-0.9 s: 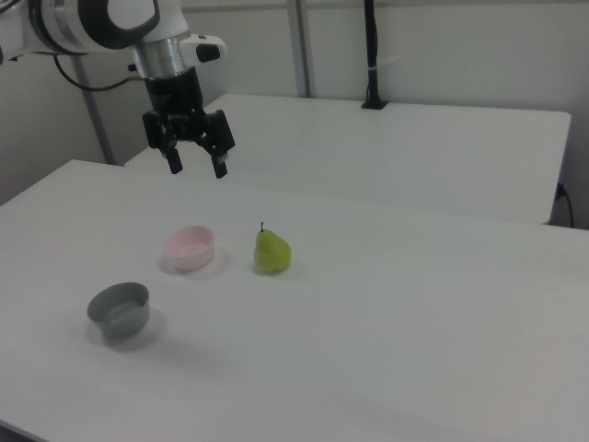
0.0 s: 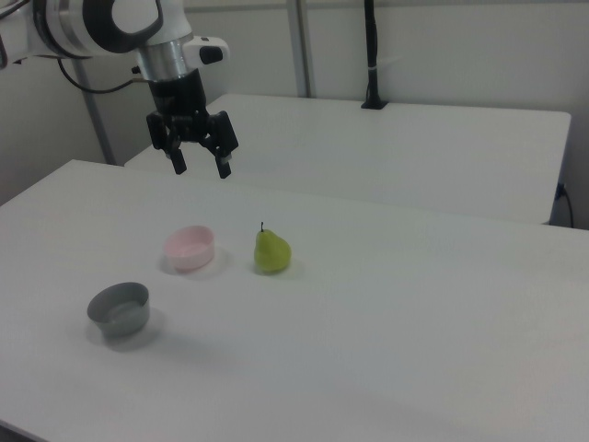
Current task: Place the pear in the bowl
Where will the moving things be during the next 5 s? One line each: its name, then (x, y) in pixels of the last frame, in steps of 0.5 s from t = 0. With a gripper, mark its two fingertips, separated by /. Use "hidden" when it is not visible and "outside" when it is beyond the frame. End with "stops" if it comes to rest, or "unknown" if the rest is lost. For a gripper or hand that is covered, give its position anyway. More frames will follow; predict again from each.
green pear: (272, 252) (272, 252) (272, 252) (272, 252) (272, 252) (272, 252) (272, 252) (271, 252) (259, 244) (237, 229) (214, 213)
gripper: (225, 176)/(185, 173) (243, 182)/(203, 179) (263, 204)/(224, 200) (273, 221)/(236, 218) (284, 235)/(248, 231) (285, 246)/(250, 242) (286, 251)/(252, 247) (286, 254)/(256, 252) (286, 249)/(257, 247) (278, 227)/(248, 226) (233, 216)/(204, 214)

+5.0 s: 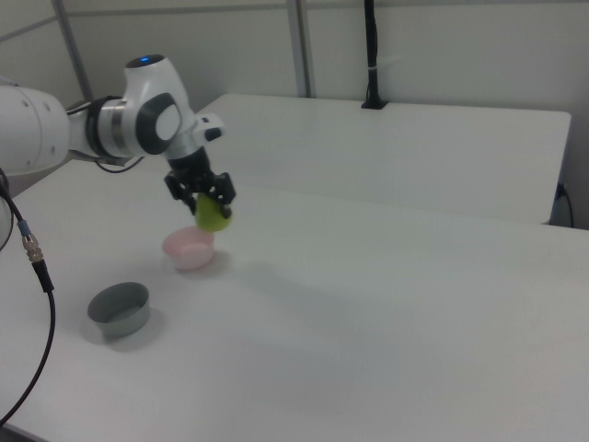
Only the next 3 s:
green pear: (212, 212) (191, 221) (184, 237) (183, 247) stops
gripper: (228, 216)/(200, 214) (202, 223)/(174, 221) (201, 236)/(173, 234) (203, 234)/(171, 231) (209, 222)/(177, 218) (212, 188)/(177, 185) (213, 173)/(174, 168)

